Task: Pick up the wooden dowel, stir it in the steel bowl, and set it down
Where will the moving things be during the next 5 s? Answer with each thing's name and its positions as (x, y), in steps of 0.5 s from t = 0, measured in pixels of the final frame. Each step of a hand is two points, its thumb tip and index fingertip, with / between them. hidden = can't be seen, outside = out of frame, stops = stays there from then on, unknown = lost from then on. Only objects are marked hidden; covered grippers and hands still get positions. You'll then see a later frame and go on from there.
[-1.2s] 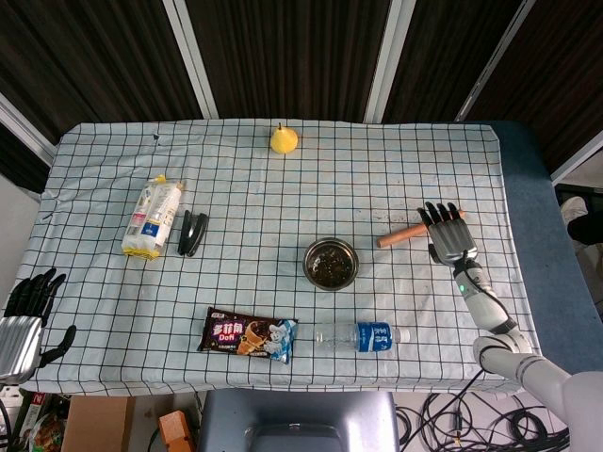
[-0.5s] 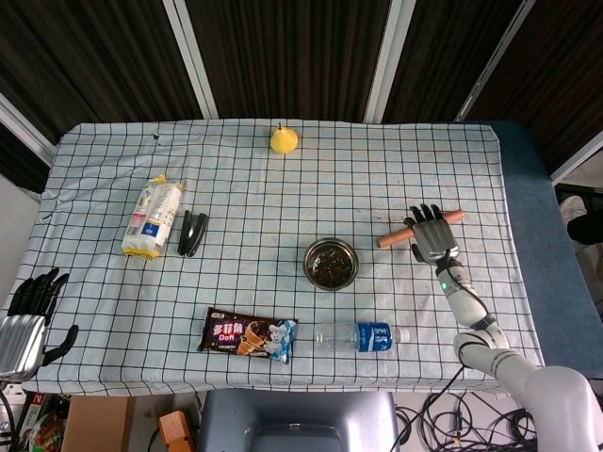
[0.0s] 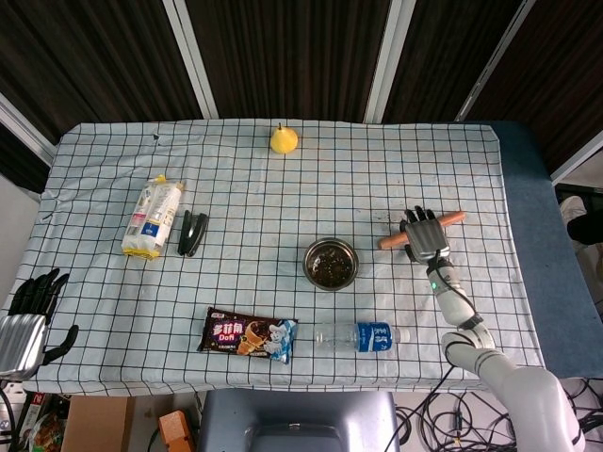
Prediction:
wooden dowel: (422, 230) (424, 233) (416, 233) (420, 231) (434, 236) (432, 249) (434, 261) (441, 270) (448, 274) (453, 280) (426, 263)
right hand: (407, 245)/(401, 223) (407, 239)/(405, 220) (405, 234)/(408, 216) (419, 229)/(420, 214) (440, 230)/(433, 224) (439, 242)/(431, 237) (438, 248)/(430, 245) (446, 251)/(432, 256) (450, 255)/(435, 267) (447, 261)/(436, 278) (417, 257)/(413, 265)

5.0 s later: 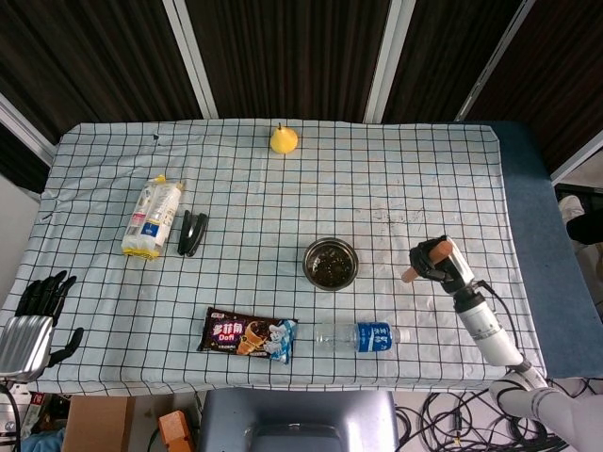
wooden dowel: (426, 263) (354, 250) (326, 252) (330, 252) (333, 252) (338, 249) (365, 238) (410, 240) (435, 257) (422, 245) (414, 232)
right hand: (417, 257)/(413, 265) (340, 244)/(337, 252) (308, 245)/(308, 255) (313, 243)/(313, 254) (317, 242)/(316, 253) (322, 238)/(321, 249) (346, 238)/(344, 238) (381, 255)/(378, 239) (402, 269)/(401, 250) (395, 270)/(395, 231) (425, 297)/(429, 249)

